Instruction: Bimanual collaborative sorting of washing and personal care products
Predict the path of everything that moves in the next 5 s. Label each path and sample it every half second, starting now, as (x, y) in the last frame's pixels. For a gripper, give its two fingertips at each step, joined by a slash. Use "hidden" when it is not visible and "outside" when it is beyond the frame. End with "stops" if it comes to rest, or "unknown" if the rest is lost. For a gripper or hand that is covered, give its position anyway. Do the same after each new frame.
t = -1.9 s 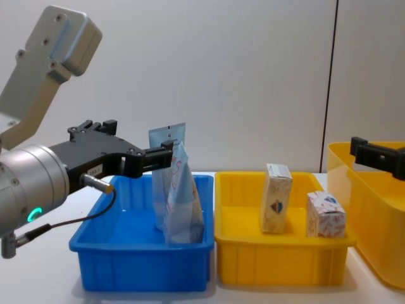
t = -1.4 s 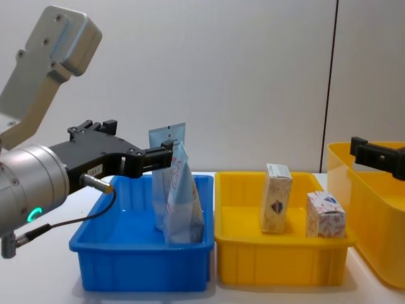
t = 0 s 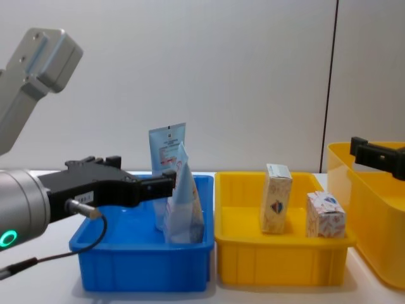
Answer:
light blue cleanser tube: (184, 204) (184, 204) (184, 204) (185, 203) (185, 203) (184, 202) (183, 202) (172, 182) (160, 158) (176, 139) (200, 122)
left gripper: (172, 182)/(116, 165) (195, 194)/(142, 179) (213, 197)/(162, 186) (212, 199)/(163, 189) (211, 202)/(163, 193) (205, 201)/(169, 195) (201, 200)/(173, 196) (190, 178)/(164, 174) (177, 151)/(152, 146) (194, 131)/(170, 128) (219, 114)/(196, 113)

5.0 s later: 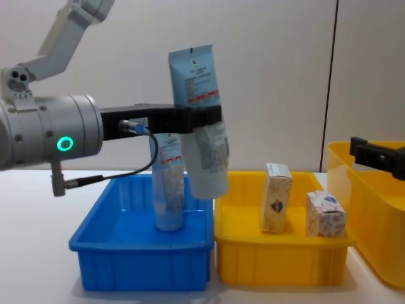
light blue cleanser tube: (200, 122) (215, 123) (220, 124) (221, 124) (222, 124) (222, 124) (221, 124) (221, 125) (224, 123) (237, 111) (269, 94)
left gripper: (219, 114)/(196, 113) (234, 114)/(210, 113) (240, 115)/(216, 113) (242, 115)/(218, 113) (242, 115)/(218, 113) (242, 115)/(218, 113) (242, 115)/(218, 113) (242, 115)/(218, 113) (243, 115)/(218, 113) (248, 115)/(218, 113) (252, 116)/(217, 113)
right gripper: (354, 147)/(404, 134) (347, 147)/(399, 135) (323, 156)/(370, 141) (283, 171)/(329, 150) (239, 186)/(287, 161) (207, 184)/(260, 163) (194, 178)/(244, 160) (193, 173)/(233, 159) (197, 167)/(229, 156) (216, 152)/(247, 143) (249, 134)/(280, 127)

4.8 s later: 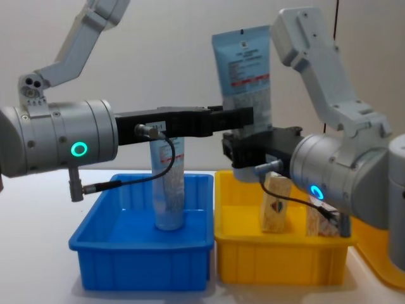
light blue cleanser tube: (246, 104) (304, 79) (362, 54) hidden hidden hidden hidden hidden (394, 201) hidden hidden
left gripper: (251, 116)/(218, 113) (253, 116)/(215, 113) (255, 116)/(211, 112) (255, 116)/(210, 112) (255, 116)/(210, 112) (255, 116)/(210, 112) (255, 116)/(210, 112) (255, 116)/(210, 112) (255, 116)/(210, 112) (253, 118)/(208, 114) (235, 134)/(188, 124)
right gripper: (227, 143)/(258, 136) (281, 121)/(313, 115) (335, 99)/(367, 95) outside outside outside outside outside outside outside (404, 132)/(404, 123)

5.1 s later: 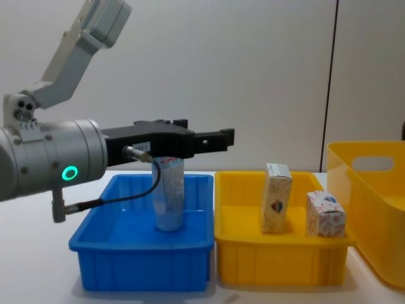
pink and white soap box: (325, 225) (325, 225) (325, 225) (325, 225) (325, 225) (325, 225) (325, 225) (325, 225) (323, 225) (313, 216) (305, 178)
left gripper: (231, 137)/(183, 127) (204, 150)/(153, 133) (181, 153)/(125, 131) (170, 153)/(112, 129) stops
right gripper: (404, 132)/(404, 123) (362, 143)/(404, 130) (354, 147)/(404, 133) (351, 149)/(404, 137) (339, 161)/(397, 151) (319, 184)/(378, 173) (299, 208)/(358, 195) (293, 219)/(351, 205) (293, 221)/(341, 209) (301, 212)/(328, 204) (297, 169)/(322, 164)

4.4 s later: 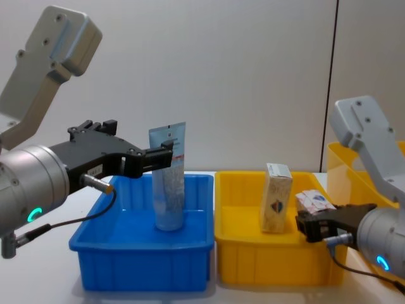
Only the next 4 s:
pink and white soap box: (315, 224) (307, 186) (298, 148) (339, 68) (402, 70) hidden hidden hidden hidden
right gripper: (301, 220)/(330, 212) (298, 177)/(323, 172) (295, 134)/(317, 132) (340, 53)/(363, 51) (403, 55)/(404, 54) outside outside outside outside

